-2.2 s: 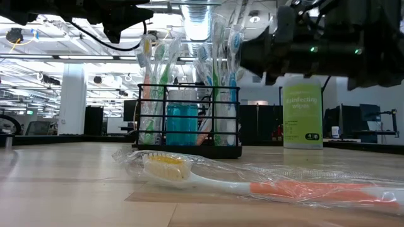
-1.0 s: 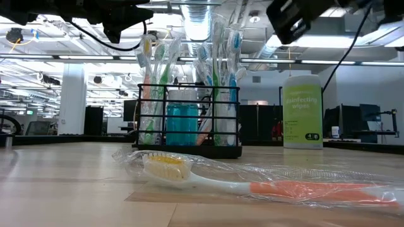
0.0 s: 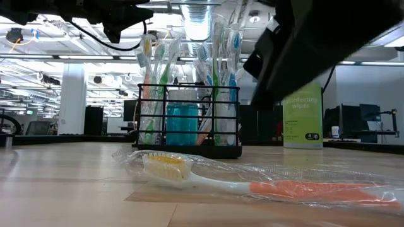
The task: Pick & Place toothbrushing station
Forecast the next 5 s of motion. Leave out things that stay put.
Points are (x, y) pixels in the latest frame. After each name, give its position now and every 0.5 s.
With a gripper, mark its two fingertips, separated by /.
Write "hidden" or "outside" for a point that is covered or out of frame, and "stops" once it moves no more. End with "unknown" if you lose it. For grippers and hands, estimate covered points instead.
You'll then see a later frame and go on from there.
wrapped orange and white toothbrush: (276, 187) (276, 187) (276, 187) (276, 187) (276, 187) (275, 181) (272, 171) (272, 111) (263, 57) (265, 22) (260, 14)
robot's right gripper: (273, 93)/(259, 104) (255, 106)/(240, 118) (252, 114)/(228, 134) (252, 155)/(234, 166) (266, 165)/(245, 174) (270, 177)/(257, 181) (270, 179)/(270, 179) (253, 98)/(253, 98) (236, 26)/(236, 26) (244, 8)/(244, 8) outside

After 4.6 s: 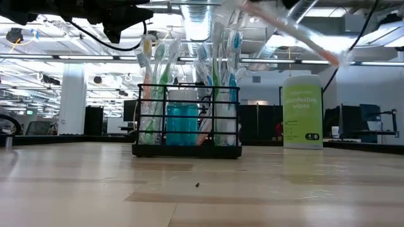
wrapped orange and white toothbrush: (266, 15) (258, 14) (250, 12) (244, 19) (240, 32) (235, 45) (233, 53) (232, 60) (231, 67) (230, 73) (229, 79)
robot's right gripper: outside outside outside (242, 11)/(242, 11) (225, 29)/(225, 29) (221, 39)/(221, 39) (222, 45)/(222, 45) (232, 40)/(232, 40) (230, 52)/(230, 52) (230, 49)/(230, 49) (230, 63)/(230, 63)

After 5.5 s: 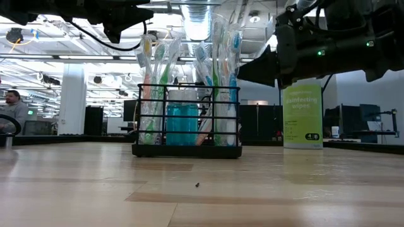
wrapped orange and white toothbrush: (227, 86) (226, 91) (225, 95) stops
robot's left gripper: (153, 14)/(150, 1) (153, 14)/(150, 1) (153, 14)/(150, 1) (153, 14)/(150, 1) (153, 14)/(151, 1) (134, 22)/(133, 13) (115, 34)/(113, 25) (111, 41)/(110, 33) (106, 53)/(105, 46) (105, 64)/(104, 58) (105, 64)/(104, 58)
robot's right gripper: (231, 75)/(231, 75) (233, 86)/(233, 86) (227, 95)/(227, 95) (234, 94)/(234, 94) (243, 79)/(244, 79) (267, 56)/(267, 56) (284, 54)/(284, 54) (307, 53)/(307, 53) (316, 48)/(316, 48) (315, 59)/(315, 59) (314, 58)/(314, 58)

